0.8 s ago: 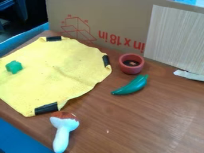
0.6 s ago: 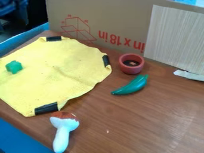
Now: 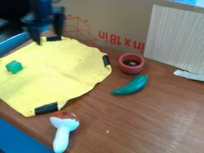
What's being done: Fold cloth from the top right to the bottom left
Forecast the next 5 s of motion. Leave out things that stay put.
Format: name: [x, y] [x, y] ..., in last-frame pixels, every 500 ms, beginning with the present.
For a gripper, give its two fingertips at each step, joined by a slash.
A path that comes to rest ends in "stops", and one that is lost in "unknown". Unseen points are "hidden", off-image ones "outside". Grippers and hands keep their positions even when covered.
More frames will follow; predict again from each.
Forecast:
yellow cloth with black tape: [49, 73] [49, 73] [49, 73] [49, 73] [49, 73] [49, 73] [49, 72] [45, 72] [38, 73] [32, 72] [26, 70]
black robot gripper: [39, 45]/[59, 37] [73, 60]/[91, 54] [85, 55]/[103, 50] [91, 61]/[107, 56] [97, 63]/[107, 61] [101, 64]/[106, 63] [96, 55]/[100, 54] [84, 48]/[88, 47] [60, 45]/[64, 43] [37, 43]/[42, 41] [15, 40]/[19, 39]

